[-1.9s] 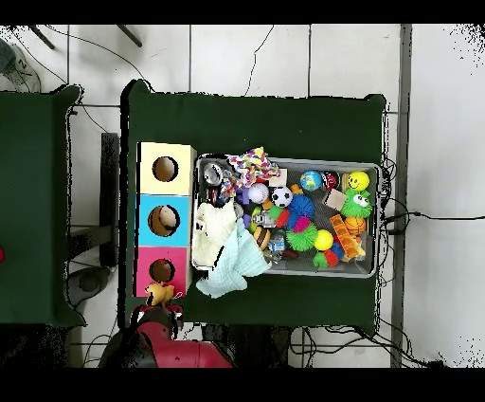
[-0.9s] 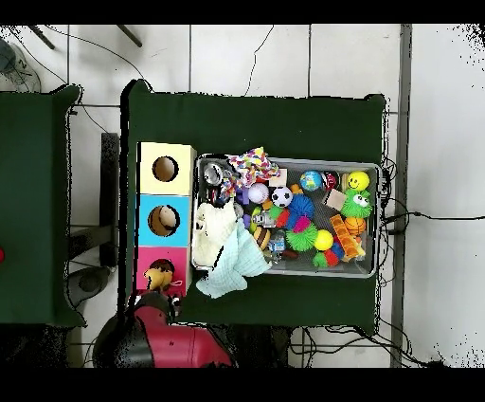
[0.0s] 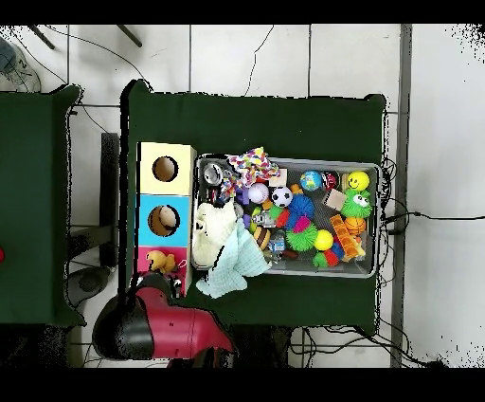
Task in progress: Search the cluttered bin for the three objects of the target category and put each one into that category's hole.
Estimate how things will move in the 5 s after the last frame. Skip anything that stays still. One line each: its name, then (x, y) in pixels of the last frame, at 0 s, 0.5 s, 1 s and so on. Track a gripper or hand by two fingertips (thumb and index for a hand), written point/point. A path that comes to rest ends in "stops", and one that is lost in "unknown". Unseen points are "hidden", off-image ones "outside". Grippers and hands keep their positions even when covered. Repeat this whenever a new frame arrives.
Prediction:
small tan plush animal: (161, 262) (164, 253) (166, 250) (166, 250) (167, 250) (167, 250) (164, 251) (161, 251) (161, 252) (161, 258) (160, 262)
gripper: (162, 266)/(178, 266) (163, 258)/(179, 259) (167, 257)/(183, 258) (167, 257)/(183, 258) (175, 258)/(176, 258) (175, 258)/(175, 258) (171, 260)/(171, 260) (168, 259)/(168, 259) (169, 260)/(169, 260) (169, 266)/(169, 266) (168, 271)/(168, 271)

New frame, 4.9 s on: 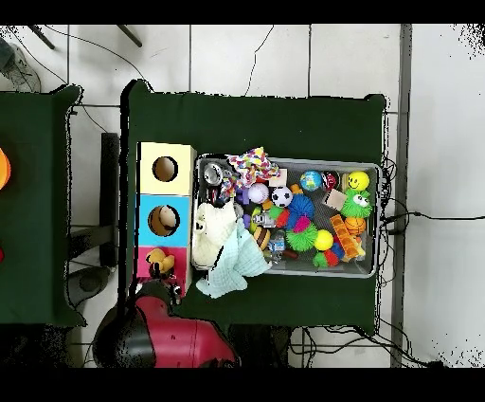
small tan plush animal: (161, 262) (158, 265) (157, 266) (160, 270) (168, 276) (170, 277) (170, 277) (170, 277) (162, 281) stops
human hand: outside outside outside (58, 89)/(66, 86) (105, 107)/(110, 102) outside outside outside outside outside outside
gripper: (169, 270)/(169, 270) (165, 274)/(165, 274) (164, 275)/(164, 275) (165, 278)/(165, 278) (176, 286)/(176, 286) (179, 286)/(179, 286) (177, 286)/(177, 286) (177, 286)/(177, 286) (169, 290)/(169, 290) stops

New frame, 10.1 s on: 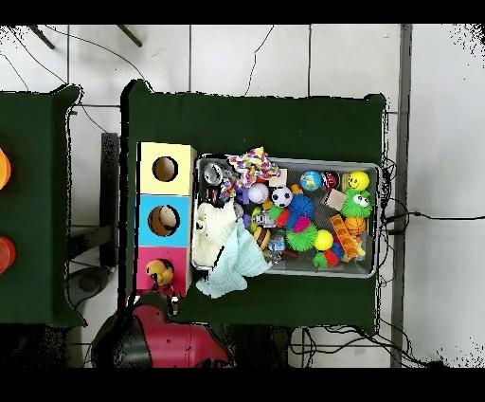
gripper: (166, 284)/(167, 284) (159, 284)/(174, 284) (158, 284)/(174, 284) (149, 298)/(166, 297) (156, 296)/(156, 296) (154, 290)/(154, 290) (158, 284)/(158, 284) (166, 282)/(166, 282) (170, 282)/(170, 282) (171, 280)/(171, 280) (172, 278)/(172, 278)

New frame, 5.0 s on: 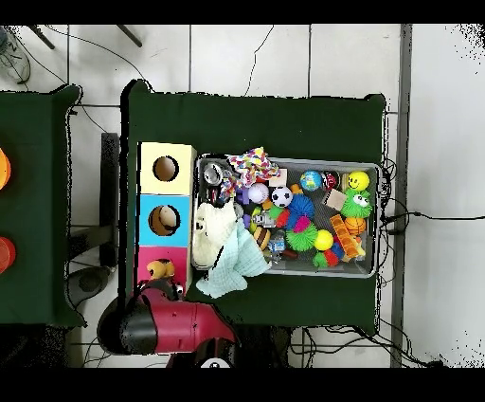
gripper: (172, 278)/(172, 278) (172, 276)/(172, 276) (174, 266)/(174, 266) stops

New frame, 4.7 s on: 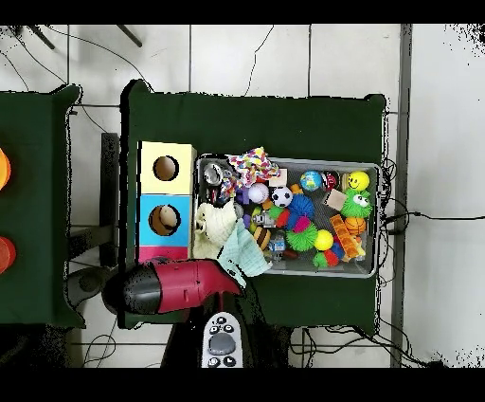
gripper: (175, 266)/(175, 266) (175, 267)/(175, 267) (179, 266)/(179, 266) (178, 273)/(178, 273) (182, 272)/(182, 272) (210, 244)/(210, 244) (237, 222)/(237, 222) (243, 209)/(243, 209) (248, 212)/(248, 212) (261, 218)/(261, 218) (256, 227)/(256, 227)

